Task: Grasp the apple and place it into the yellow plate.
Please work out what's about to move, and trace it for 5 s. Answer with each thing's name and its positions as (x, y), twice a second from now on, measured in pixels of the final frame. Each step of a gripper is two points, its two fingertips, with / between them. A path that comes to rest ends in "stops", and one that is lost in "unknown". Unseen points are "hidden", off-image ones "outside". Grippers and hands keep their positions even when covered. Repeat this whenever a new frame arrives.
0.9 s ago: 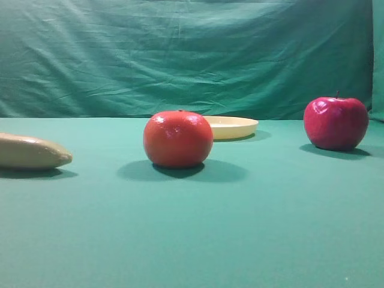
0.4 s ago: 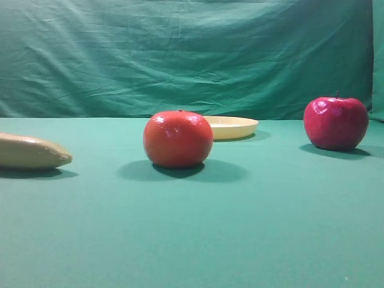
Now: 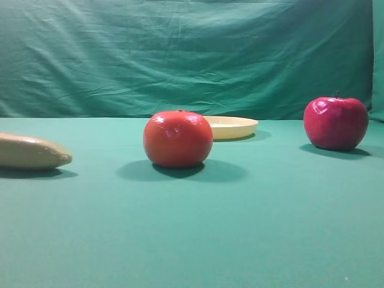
red apple: (336, 124) (336, 124) (336, 124) (336, 124) (336, 124) (336, 124) (336, 124) (336, 124) (336, 124) (331, 115) (248, 50)
black robot gripper: outside outside outside outside outside outside outside outside (305, 118)/(362, 111) (304, 115)/(354, 104) (226, 48)/(268, 41)

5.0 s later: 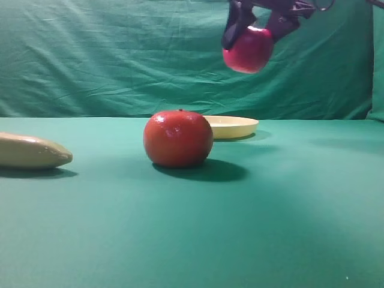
red apple: (248, 50) (214, 103) (207, 111) stops
black robot gripper: (226, 48)/(268, 41) (193, 102)/(231, 96) (186, 103)/(225, 101) (202, 14)/(230, 17) outside outside outside outside outside outside outside

